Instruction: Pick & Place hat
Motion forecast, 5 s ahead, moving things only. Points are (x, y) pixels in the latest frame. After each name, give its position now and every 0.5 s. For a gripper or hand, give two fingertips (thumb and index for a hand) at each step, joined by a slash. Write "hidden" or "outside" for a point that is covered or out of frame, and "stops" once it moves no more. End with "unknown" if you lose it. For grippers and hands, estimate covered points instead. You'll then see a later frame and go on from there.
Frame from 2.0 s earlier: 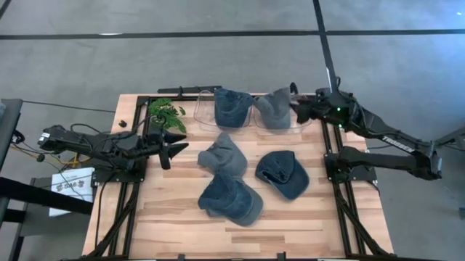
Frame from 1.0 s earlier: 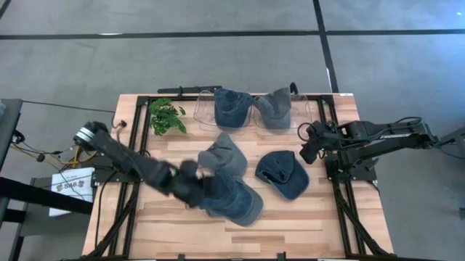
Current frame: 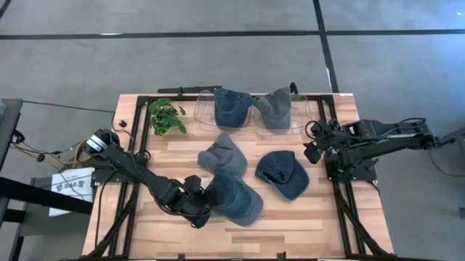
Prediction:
blue denim cap: (227, 194) (227, 194) (232, 193) (241, 192) (250, 187) (241, 161) (236, 129) (233, 105) (236, 109) (235, 111) (232, 110)
gray cap: (234, 203) (234, 203) (239, 202) (246, 200) (252, 196) stops
robot's left gripper: (208, 201)/(218, 199) (201, 208)/(211, 207) (198, 201)/(208, 201) (215, 197)/(225, 198) (235, 191)/(235, 191) (235, 157)/(235, 157) (220, 101)/(220, 101) (220, 92)/(220, 92) (232, 101)/(232, 101) (229, 87)/(229, 87) (220, 104)/(220, 104)
robot's right gripper: (304, 145)/(311, 136) (304, 145)/(311, 136) (304, 145)/(311, 135) (304, 145)/(311, 135) (304, 143)/(311, 134) (301, 143)/(309, 134) (296, 139)/(306, 132) (292, 138)/(303, 134) (288, 136)/(298, 133) (288, 132)/(299, 131) (289, 130)/(299, 129)

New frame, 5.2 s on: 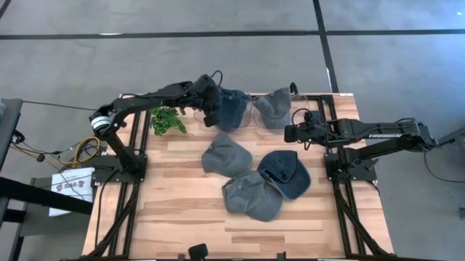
gray cap: (252, 196) (252, 196) (252, 196) (252, 196) (252, 196) (252, 196) (250, 194) (247, 189) (250, 173) (263, 142) (275, 111)
robot's left gripper: (216, 107)/(216, 107) (214, 106)/(217, 111) (204, 101)/(210, 109) (202, 125)/(209, 132) (201, 164)/(205, 169) (188, 160)/(190, 166) (186, 166)/(188, 172) (185, 169)/(187, 176) (186, 169)/(187, 176) (186, 167)/(187, 174) (188, 157)/(191, 163)
robot's right gripper: (287, 129)/(297, 128) (287, 129)/(297, 128) (286, 133)/(296, 129) (280, 141)/(288, 134) (263, 146)/(267, 138) (252, 173)/(257, 162) (254, 187)/(254, 176) (253, 190)/(253, 189) (256, 162)/(256, 162) (289, 134)/(289, 134) (295, 110)/(295, 110)

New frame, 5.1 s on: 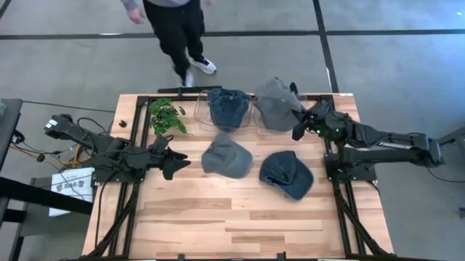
navy blue cap: (287, 175) (287, 175) (287, 175) (287, 175) (287, 175) (287, 175) (287, 175) (286, 175) (283, 175) (275, 155) (276, 146)
hand on the left: (145, 18)/(142, 23) (144, 38)/(140, 47) (143, 57)/(138, 70) (142, 77)/(136, 94) (152, 39)/(148, 48) (154, 38)/(152, 44) (155, 48)/(153, 54) (158, 51)/(156, 57) (139, 46)/(139, 51) (125, 75)/(122, 82) (121, 112)/(117, 120)
hand on the right: (207, 3)/(210, 6) (223, 15)/(226, 18) (238, 28)/(241, 30) (254, 40)/(257, 42) (232, 43)/(236, 46) (230, 41)/(234, 44) (233, 38)/(238, 41) (228, 42)/(232, 46) (211, 45)/(215, 49) (188, 50)/(192, 54) (148, 64)/(152, 68)
robot's left gripper: (188, 157)/(191, 162) (189, 154)/(192, 159) (189, 151)/(192, 155) (188, 146)/(192, 151) (186, 139)/(191, 145) (187, 141)/(192, 149) (189, 147)/(192, 156) (189, 148)/(192, 158) (190, 153)/(192, 162) (194, 144)/(195, 155) (221, 135)/(222, 147)
robot's right gripper: (292, 109)/(292, 109) (291, 104)/(291, 104) (291, 110)/(291, 110) (289, 112)/(292, 110) (289, 100)/(295, 95) (280, 130)/(288, 121) (268, 173)/(275, 161) (273, 192)/(278, 182) (272, 185)/(272, 185) (276, 153)/(276, 153) (279, 153)/(279, 153)

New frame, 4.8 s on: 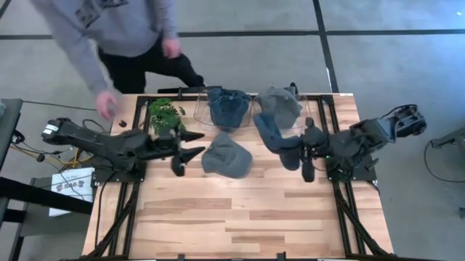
navy blue cap: (279, 141) (272, 154) (273, 153) (274, 151) (275, 149) (271, 147) (268, 145) (260, 147) (246, 154) (236, 143) (235, 119)
small black plastic part: (123, 124) (123, 124) hidden hidden hidden hidden (95, 17) (92, 12) hidden hidden hidden
hand on the left: (118, 110)/(113, 120) (126, 115)/(122, 120) (124, 124)/(121, 130) (123, 134)/(121, 139) (122, 144)/(120, 149) (103, 96)/(99, 101) (83, 49)/(79, 53) (63, 18)/(58, 23) (35, 9)/(30, 16) (7, 2)/(3, 7) outside
hand on the right: (166, 54)/(170, 58) (122, 78)/(126, 84) (122, 73)/(125, 80) (122, 69)/(124, 75) (121, 64)/(124, 70) (110, 43)/(110, 51) (98, 23)/(96, 32) (79, 9)/(75, 17) (51, 9)/(45, 14) (18, 4)/(13, 6) outside
robot's left gripper: (204, 135)/(205, 147) (241, 134)/(241, 148) (246, 131)/(246, 146) (247, 136)/(243, 151) (247, 145)/(242, 160) (247, 140)/(242, 154) (248, 138)/(245, 150) (247, 144)/(247, 145) (245, 150)/(245, 151) (238, 140)/(238, 140) (233, 117)/(233, 117)
robot's right gripper: (281, 148)/(281, 148) (283, 163)/(283, 163) (300, 168)/(300, 168) (294, 154)/(294, 154) (290, 141)/(290, 141) (286, 134)/(286, 134) (279, 142)/(279, 142) (271, 140)/(271, 139) (287, 150)/(286, 141) (294, 150)/(295, 141) (292, 142)/(296, 136)

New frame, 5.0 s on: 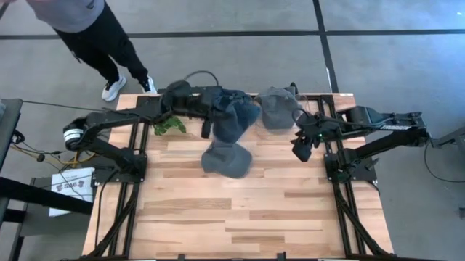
navy blue cap: (235, 119) (233, 114) (231, 109) (231, 109) (231, 109) (230, 109) (228, 110) (225, 110) (224, 110) stops
hand on the left: outside outside (31, 1)/(27, 6) (31, 1)/(26, 5) (31, 0)/(26, 3) (31, 0)/(25, 2) (29, 0)/(24, 2) (28, 0)/(22, 2) (23, 0)/(17, 3) (9, 2)/(4, 6) outside
hand on the right: outside outside (48, 1)/(45, 2) (47, 1)/(43, 2) (46, 1)/(42, 2) (45, 1)/(40, 2) (44, 1)/(39, 2) (44, 1)/(38, 3) (37, 2)/(31, 4) (16, 5)/(11, 7) outside
robot's left gripper: (233, 117)/(233, 117) (222, 102)/(222, 102) (220, 107)/(220, 107) (219, 105)/(219, 105) (219, 105)/(219, 106) (219, 104)/(219, 104) (215, 107)/(215, 107) (211, 113)/(211, 113) (211, 108)/(212, 110) (210, 109)/(210, 111) (207, 106)/(209, 116)
robot's right gripper: (292, 142)/(296, 136) (288, 134)/(293, 130) (282, 137)/(288, 133) (254, 138)/(255, 136) (240, 133)/(240, 133) (232, 126)/(232, 126) (230, 123)/(230, 123) (226, 127)/(226, 127) (233, 116)/(233, 116) (233, 115)/(233, 115) (236, 113)/(236, 113)

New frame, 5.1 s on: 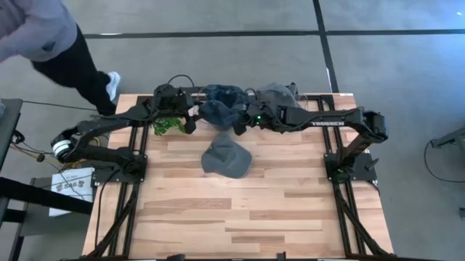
gray cap: (227, 156) (227, 156) (227, 156) (227, 156) (225, 155) (223, 153) (231, 155) (256, 126) (267, 101) stops
robot's left gripper: (205, 105)/(207, 115) (194, 114)/(197, 124) (199, 135)/(202, 142) (201, 153)/(201, 153) (198, 163)/(198, 163) (198, 163)/(198, 163) (202, 154)/(202, 157) (205, 128)/(206, 136) (232, 121)/(229, 123) (247, 107)/(243, 109) (251, 103)/(249, 105)
robot's right gripper: (239, 112)/(239, 112) (266, 129)/(266, 129) (270, 166)/(270, 166) (258, 174)/(262, 174) (241, 166)/(247, 168) (241, 162)/(241, 162) (244, 169)/(244, 169) (274, 148)/(274, 148) (286, 124)/(286, 124) (282, 126)/(282, 126) (280, 127)/(281, 126)

